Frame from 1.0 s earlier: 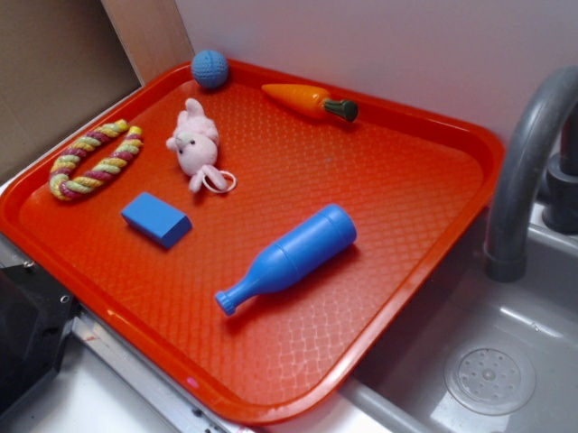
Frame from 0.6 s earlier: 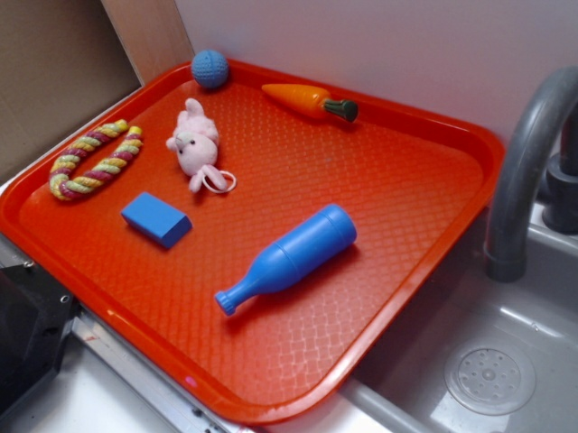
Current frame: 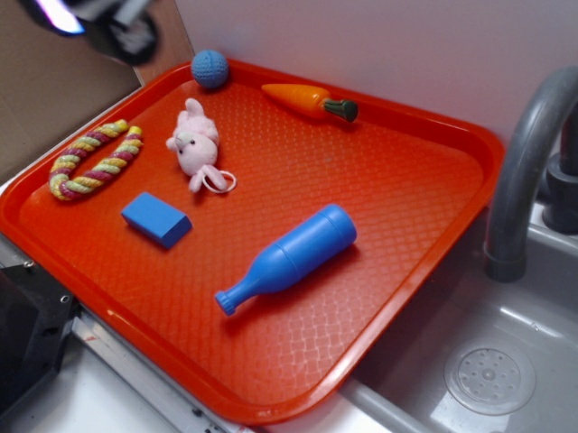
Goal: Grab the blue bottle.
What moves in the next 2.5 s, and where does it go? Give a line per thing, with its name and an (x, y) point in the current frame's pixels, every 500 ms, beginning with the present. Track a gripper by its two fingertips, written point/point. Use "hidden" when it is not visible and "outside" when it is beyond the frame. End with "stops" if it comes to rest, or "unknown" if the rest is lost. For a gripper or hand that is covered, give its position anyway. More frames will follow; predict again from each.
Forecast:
blue plastic bottle: (294, 255) (294, 255) (294, 255) (294, 255) (265, 184) (237, 112)
robot's right gripper: (78, 21)/(128, 40) (217, 98)/(275, 127) (273, 208)/(324, 249) (284, 247)/(328, 292) (272, 234)/(307, 273) (224, 88)/(254, 111)

